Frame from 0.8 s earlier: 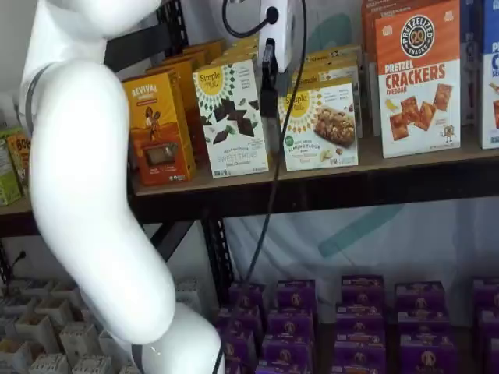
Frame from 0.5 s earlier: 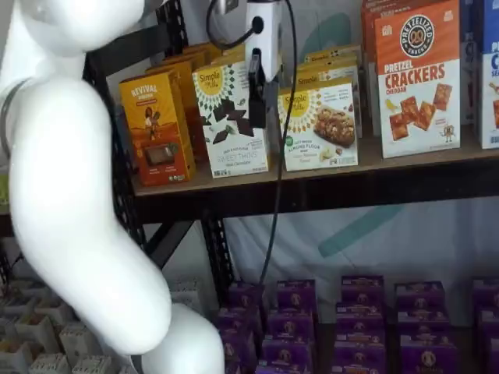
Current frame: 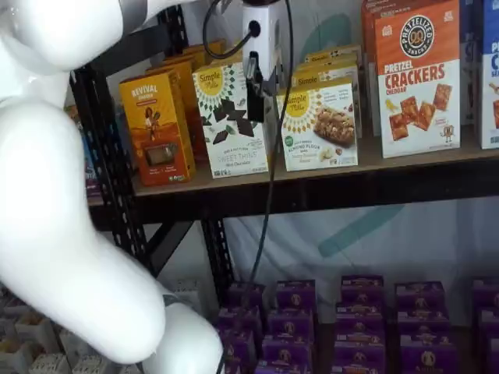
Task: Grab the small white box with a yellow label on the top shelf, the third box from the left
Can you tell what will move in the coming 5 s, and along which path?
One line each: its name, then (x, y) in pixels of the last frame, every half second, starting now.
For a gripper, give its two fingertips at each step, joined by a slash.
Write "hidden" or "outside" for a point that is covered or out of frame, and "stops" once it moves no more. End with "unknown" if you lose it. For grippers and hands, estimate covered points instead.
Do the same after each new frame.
small white and yellow almond flour bar box: (318, 126) (318, 126) (318, 126) (318, 126) (318, 126) (318, 126) (318, 126) (318, 127) (317, 127) (317, 127) (307, 133)
gripper: (257, 119)/(269, 89) (284, 102)/(292, 68) (296, 106)/(303, 77) (299, 112)/(305, 87) (302, 121)/(308, 103) (303, 126)/(309, 106) (302, 126)/(308, 106) (304, 123)/(309, 107) stops

